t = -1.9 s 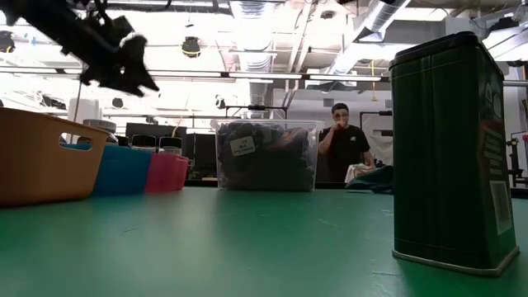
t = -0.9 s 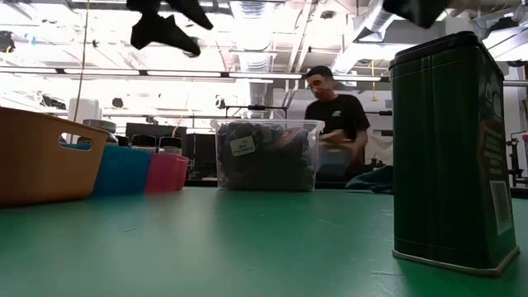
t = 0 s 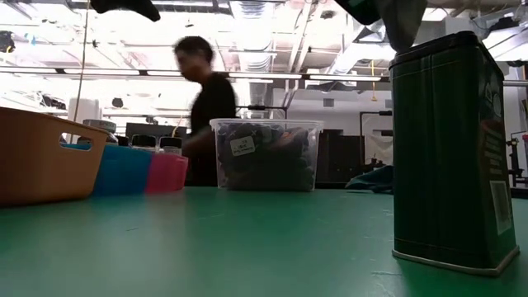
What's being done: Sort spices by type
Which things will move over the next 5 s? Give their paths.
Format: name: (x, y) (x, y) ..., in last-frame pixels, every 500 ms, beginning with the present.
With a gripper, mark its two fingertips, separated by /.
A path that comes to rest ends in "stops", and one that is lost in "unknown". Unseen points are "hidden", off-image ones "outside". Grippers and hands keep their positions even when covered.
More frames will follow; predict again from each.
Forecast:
green spice tin: (454, 153) (454, 153) (452, 154) (428, 155) (340, 161) (320, 163) (319, 163) (319, 163) (311, 153) (265, 103) (217, 55)
robot's left gripper: (162, 17)/outside (152, 4)/outside outside outside outside (135, 3)/outside (162, 23)/outside (169, 30)/outside (168, 31)/outside (189, 17)/outside (200, 10)/outside
robot's right gripper: outside/(402, 49) outside/(409, 71) (518, 75)/(396, 100) (506, 77)/(419, 97) (363, 77)/(347, 89) (324, 72)/(319, 79) (386, 53)/(349, 86) (358, 114)/(331, 131) (339, 139)/(324, 146) (277, 76)/(275, 91) (237, 35)/(240, 51)

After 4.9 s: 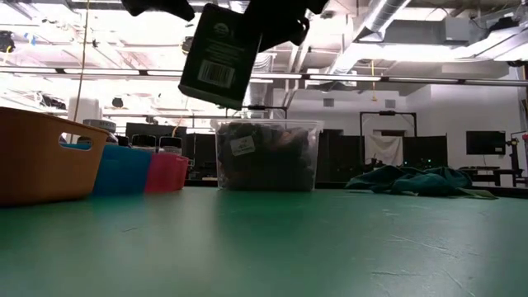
green spice tin: (220, 57) (207, 48) (200, 42) (187, 42) (143, 59) (89, 64) (49, 85) (46, 146) (44, 153) stops
robot's left gripper: (194, 14)/outside (211, 25)/outside (216, 35)/(213, 1) (216, 26)/(214, 4) (202, 36)/(202, 21) (96, 53)/(99, 45) (50, 72)/(58, 64) (54, 121)/(64, 118) (47, 131)/(61, 126) (58, 84)/(66, 77) (89, 43)/(101, 29)
robot's right gripper: (240, 36)/(242, 51) (227, 23)/(231, 41) (223, 15)/(228, 34) (219, 11)/(224, 31) outside/(226, 34) (254, 8)/(262, 45) outside/(261, 39) (260, 5)/(269, 44) (318, 21)/(314, 56) (392, 37)/(382, 63) (512, 79)/(516, 95)

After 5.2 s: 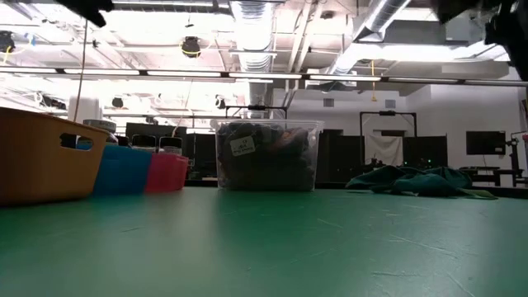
robot's left gripper: (103, 26)/(111, 13) (136, 12)/(144, 1) (138, 1)/outside (138, 3)/outside (140, 10)/outside (136, 11)/outside (137, 11)/outside (136, 11)/outside (139, 15)/(148, 5) (141, 7)/outside (147, 6)/outside
robot's right gripper: outside outside/(521, 91) outside outside/(526, 143) outside/(504, 143) outside/(503, 147) outside outside/(526, 148) outside/(479, 102) outside outside

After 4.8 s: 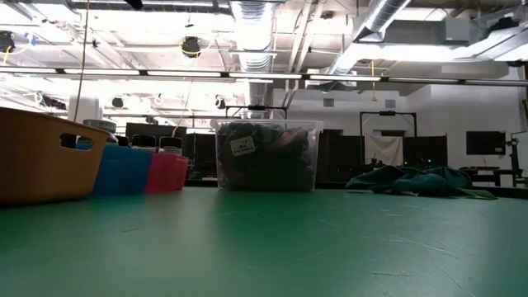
robot's left gripper: (143, 8)/outside (160, 1)/outside outside outside outside outside outside outside outside outside outside

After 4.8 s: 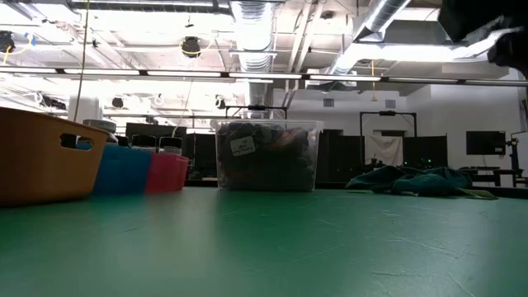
robot's left gripper: outside outside outside outside outside outside outside outside outside outside (161, 12)/outside
robot's right gripper: outside outside outside outside outside outside outside outside outside/(486, 26) outside outside

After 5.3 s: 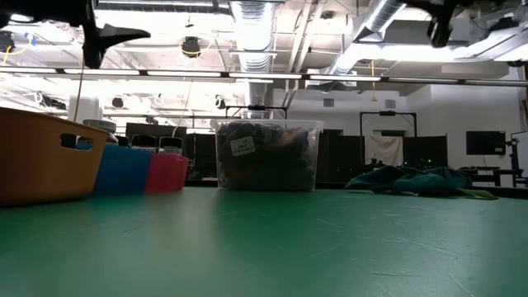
robot's left gripper: (153, 30)/outside (141, 38)/(140, 8) (135, 51)/(135, 22) (132, 63)/(134, 35) (131, 66)/(133, 38) (127, 80)/(126, 62) (123, 88)/(121, 76) (119, 96)/(117, 85) (114, 105)/(111, 98) stops
robot's right gripper: outside (383, 20)/(381, 31) (385, 52)/(384, 54) (391, 80)/(390, 81) (394, 97)/(394, 97) (404, 111)/(405, 112) (407, 118)/(409, 120) stops

